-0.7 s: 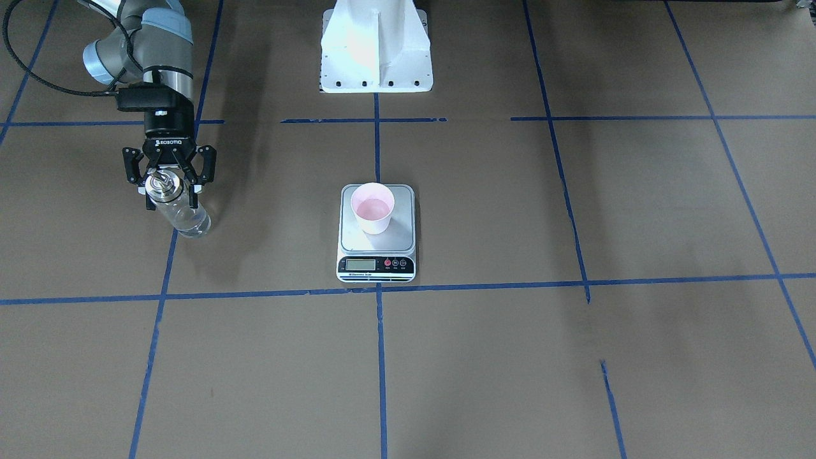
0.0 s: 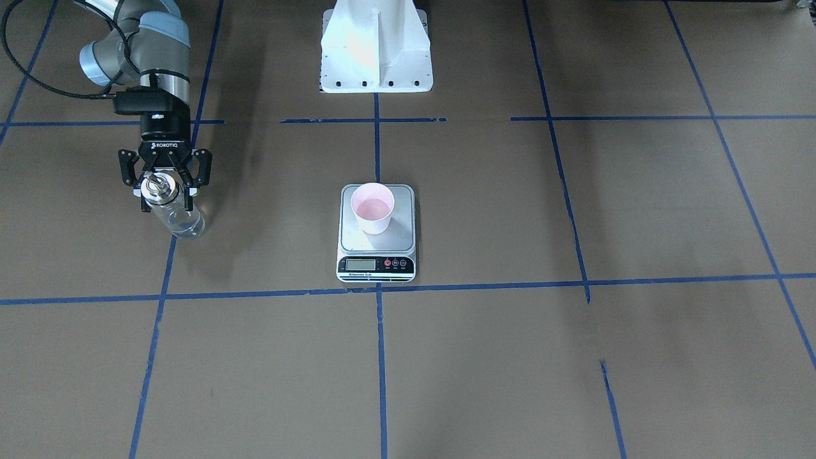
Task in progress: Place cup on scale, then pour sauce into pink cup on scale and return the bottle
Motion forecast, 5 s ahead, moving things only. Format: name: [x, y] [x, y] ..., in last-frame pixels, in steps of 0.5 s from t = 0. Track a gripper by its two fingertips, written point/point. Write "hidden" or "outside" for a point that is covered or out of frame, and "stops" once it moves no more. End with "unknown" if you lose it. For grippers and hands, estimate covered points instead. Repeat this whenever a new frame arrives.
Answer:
robot's right gripper: [186, 211]/[149, 212] [186, 214]/[148, 214] [194, 209]/[141, 210] [193, 209]/[139, 210] [184, 210]/[131, 210] [178, 211]/[124, 210] [174, 209]/[119, 207] [174, 201]/[120, 200] [181, 189]/[130, 192] [199, 183]/[151, 188] [201, 179]/[156, 187]

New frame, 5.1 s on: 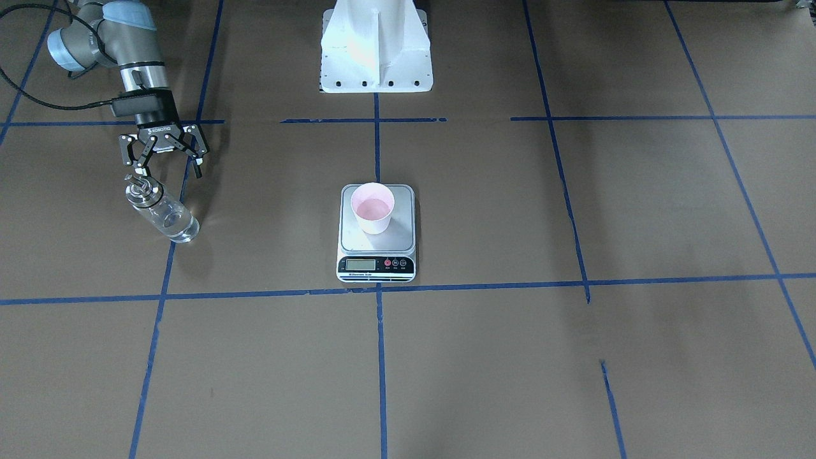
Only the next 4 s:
robot's right gripper: [198, 179]/[153, 186] [148, 187]/[100, 194] [48, 203]/outside outside outside outside outside outside outside

